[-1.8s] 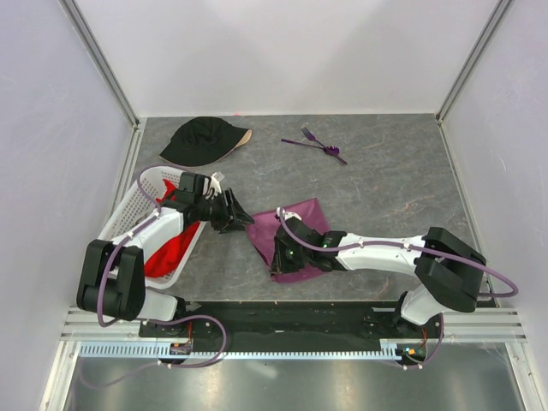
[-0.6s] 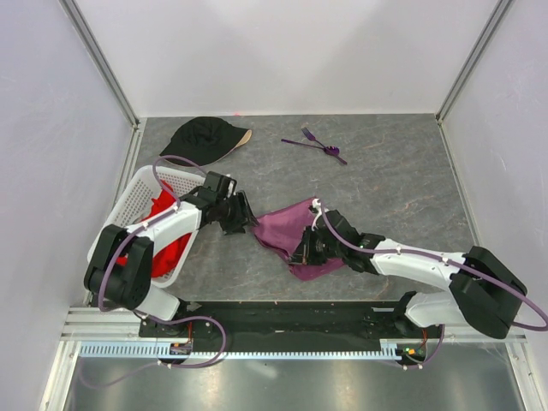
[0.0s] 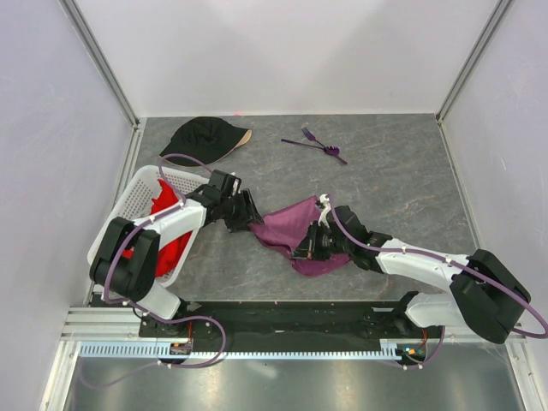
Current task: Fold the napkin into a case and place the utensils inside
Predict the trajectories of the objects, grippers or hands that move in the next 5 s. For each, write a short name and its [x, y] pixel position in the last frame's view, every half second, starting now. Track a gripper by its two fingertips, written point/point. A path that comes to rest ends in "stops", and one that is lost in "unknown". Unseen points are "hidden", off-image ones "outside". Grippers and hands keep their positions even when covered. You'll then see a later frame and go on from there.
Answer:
purple cloth napkin: [302, 236] [303, 236] [303, 236] [302, 237] [297, 239] [309, 240] [304, 243] [299, 246] stops
robot's left gripper: [250, 228]/[263, 222] [248, 229]/[261, 224] [250, 230]/[262, 225] [252, 227]/[252, 227] [253, 222]/[253, 222] [267, 222]/[267, 222] [263, 222]/[263, 222] [252, 215]/[259, 214] [281, 210]/[281, 210] [274, 221]/[277, 221] [251, 220]/[264, 218]
robot's right gripper: [291, 255]/[291, 255] [292, 254]/[292, 254] [291, 254]/[291, 254] [290, 258]/[290, 258] [285, 272]/[285, 272] [306, 267]/[306, 267] [290, 275]/[290, 275] [284, 280]/[284, 280] [285, 282]/[285, 282] [286, 281]/[286, 281] [289, 270]/[289, 270]

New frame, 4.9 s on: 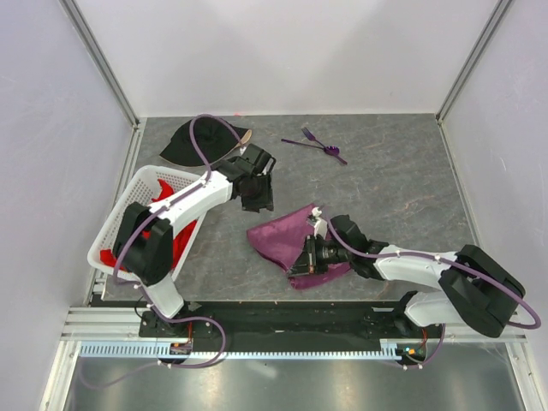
purple cloth napkin: [300, 246] [303, 245] [305, 245] [300, 248] [298, 252] [306, 255] [306, 253] [301, 250] [301, 247] [306, 241] [308, 238]
robot's left gripper: [260, 210]/[271, 209] [240, 241]/[254, 237] [250, 238]/[261, 233] [251, 234]/[251, 234] [252, 226]/[252, 226] [271, 223]/[271, 223] [274, 217]/[274, 217] [263, 213]/[272, 212] [260, 206]/[269, 205] [293, 225]/[296, 225] [287, 248]/[289, 248]
robot's right gripper: [288, 274]/[288, 274] [291, 271]/[291, 271] [292, 272]/[292, 272] [289, 278]/[289, 278] [285, 282]/[285, 282] [298, 284]/[298, 284] [295, 277]/[297, 277] [298, 266]/[311, 267] [307, 262]/[317, 263] [314, 250]/[325, 250] [312, 246]/[324, 247]

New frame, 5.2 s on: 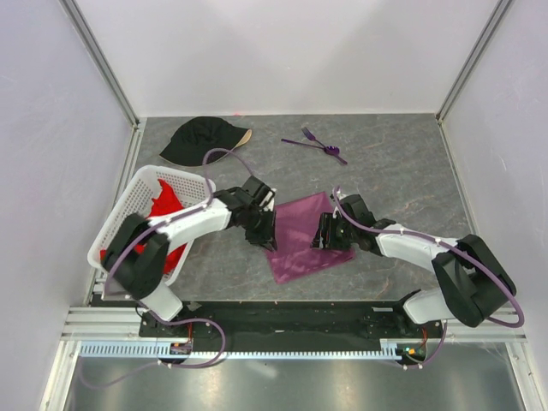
purple cloth napkin: [308, 237] [309, 238] [309, 238] [307, 239] [302, 240] [299, 243] [299, 245] [299, 246] [297, 248] stops
robot's left gripper: [273, 248]/[275, 248] [235, 223]/[240, 222] [225, 224]/[230, 222] [226, 228]/[230, 226] [226, 229]/[231, 227] [236, 244]/[249, 236] [252, 249]/[266, 237] [257, 243]/[270, 231] [260, 234]/[264, 231] [245, 231]/[245, 231] [260, 235]/[260, 235]
robot's right gripper: [312, 246]/[324, 246] [298, 242]/[318, 237] [279, 262]/[295, 255] [278, 266]/[291, 259] [278, 261]/[278, 261] [277, 266]/[277, 266] [278, 263]/[278, 263] [276, 264]/[276, 264] [275, 266]/[275, 266] [268, 268]/[268, 268] [277, 275]/[277, 275]

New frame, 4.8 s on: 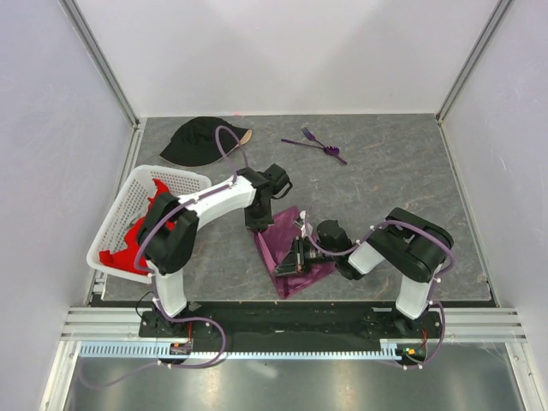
purple cloth napkin: [295, 252] [295, 247] [295, 241] [295, 236] [298, 232] [300, 231] [300, 235] [297, 242] [302, 248] [302, 248] [296, 255]
robot's left gripper: [258, 232]/[258, 232] [265, 232]/[265, 232] [266, 229]/[266, 229] [269, 227]/[269, 227] [270, 223]/[277, 223] [275, 210]/[288, 209] [279, 230]/[279, 230] [284, 230]/[284, 230] [282, 237]/[282, 237] [280, 233]/[280, 233] [274, 232]/[281, 231]
robot's right gripper: [274, 275]/[274, 275] [285, 270]/[285, 270] [290, 272]/[301, 268] [298, 271]/[312, 264] [316, 258]/[316, 258] [317, 252]/[317, 252] [311, 254]/[311, 254] [300, 273]/[302, 273] [296, 255]/[309, 256] [310, 255]/[313, 255] [296, 269]/[302, 270]

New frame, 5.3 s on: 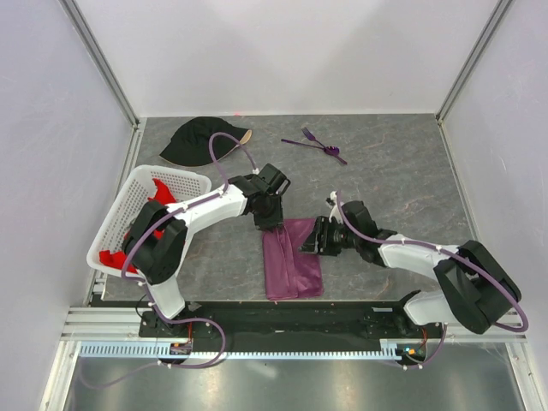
robot's left gripper: [274, 230]/[282, 229] [278, 226]/[288, 225] [275, 229]/[285, 228] [277, 229]/[288, 228] [280, 231]/[287, 231] [285, 230]/[285, 230] [288, 234]/[288, 234] [289, 233]/[289, 233] [284, 226]/[295, 225] [285, 230]/[285, 230] [288, 222]/[288, 222]

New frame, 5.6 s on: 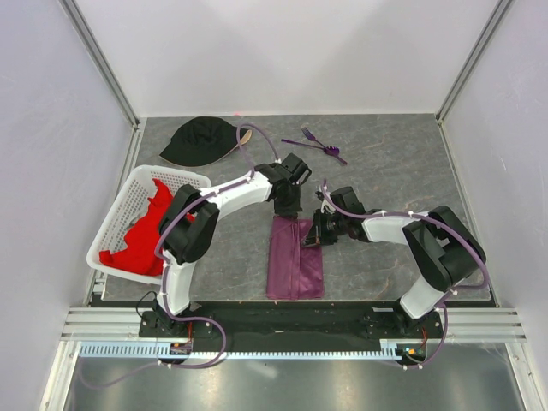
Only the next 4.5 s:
robot's left gripper: [296, 219]/[296, 219] [297, 219]/[297, 219] [284, 220]/[293, 219] [276, 268]/[278, 268] [285, 293]/[286, 293] [281, 290]/[281, 290] [284, 291]/[284, 291] [288, 289]/[288, 289] [284, 288]/[293, 289] [289, 290]/[292, 290]
robot's right gripper: [303, 244]/[303, 244] [304, 243]/[304, 243] [306, 240]/[309, 240] [302, 255]/[304, 255] [293, 277]/[293, 277] [293, 279]/[293, 279] [293, 279]/[293, 279] [296, 278]/[296, 278] stops

